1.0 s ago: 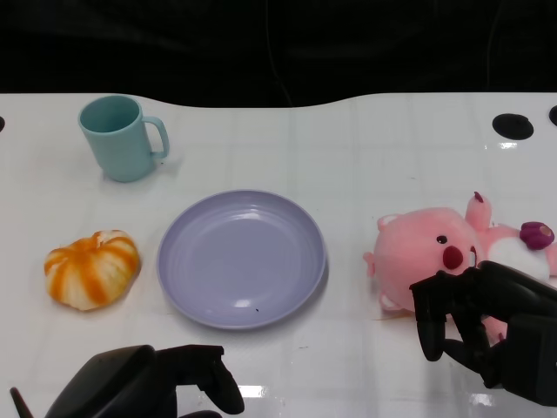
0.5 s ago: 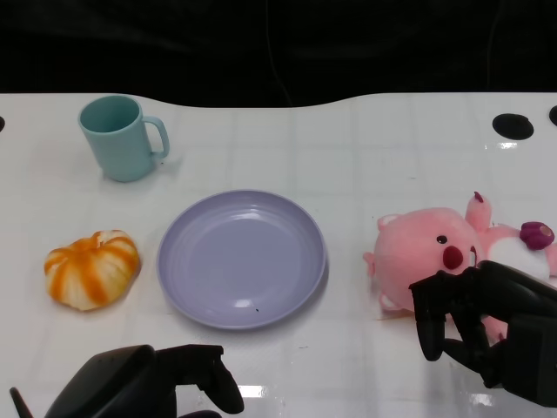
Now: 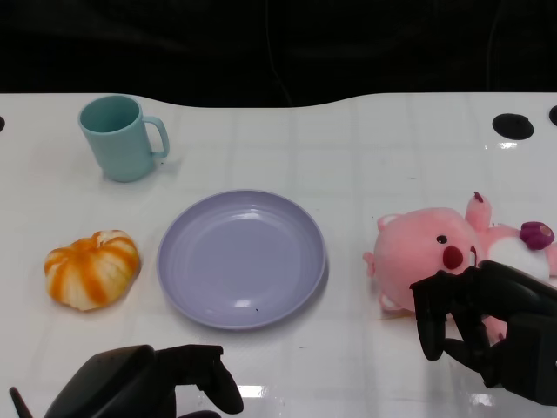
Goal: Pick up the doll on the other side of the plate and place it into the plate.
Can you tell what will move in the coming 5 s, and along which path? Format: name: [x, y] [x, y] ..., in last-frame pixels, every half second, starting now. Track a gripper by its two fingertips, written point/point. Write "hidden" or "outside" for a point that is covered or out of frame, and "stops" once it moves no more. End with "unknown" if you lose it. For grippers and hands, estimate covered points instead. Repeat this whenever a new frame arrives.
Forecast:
pink plush doll: [461, 262] [461, 262] [461, 262] [461, 262] [461, 262] [450, 256] [440, 251] [424, 244] [391, 237] [331, 228] [271, 219]
left gripper: [217, 415]/[236, 409] [215, 415]/[235, 408] [212, 416]/[232, 412] [212, 416]/[233, 413] [216, 416]/[237, 411] [215, 416]/[237, 412] [215, 416]/[237, 414] [217, 416]/[238, 416] [220, 416]/[241, 416] [224, 416]/[245, 416] [229, 416]/[248, 416]
right gripper: [445, 343]/[433, 356] [426, 325]/[396, 323] [421, 293]/[393, 207] [446, 300]/[420, 183] [456, 292]/[422, 195] [438, 271]/[414, 199] [419, 251]/[406, 202] [406, 261]/[392, 196] [377, 263]/[359, 189] [321, 256]/[294, 180] [266, 248]/[229, 171]

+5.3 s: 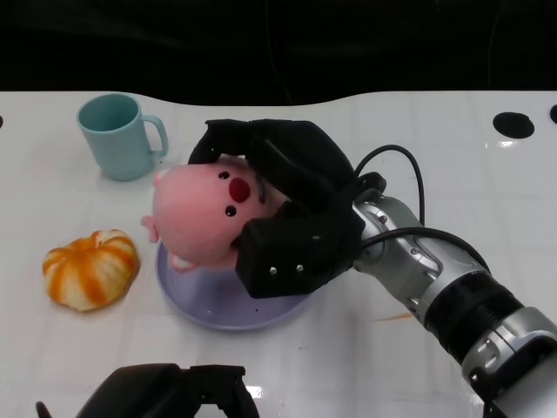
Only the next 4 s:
left gripper: [232, 416]/[251, 416] [230, 416]/[250, 416] [229, 416]/[249, 416] [226, 416]/[248, 416] [223, 416]/[245, 416] [220, 416]/[242, 416] stops
right gripper: [233, 244]/[191, 165] [227, 234]/[184, 155] [229, 229]/[186, 149] [275, 248]/[229, 166] [359, 274]/[324, 209] [400, 307]/[366, 280] [436, 334]/[410, 340] [443, 343]/[429, 355] [443, 352]/[431, 365]

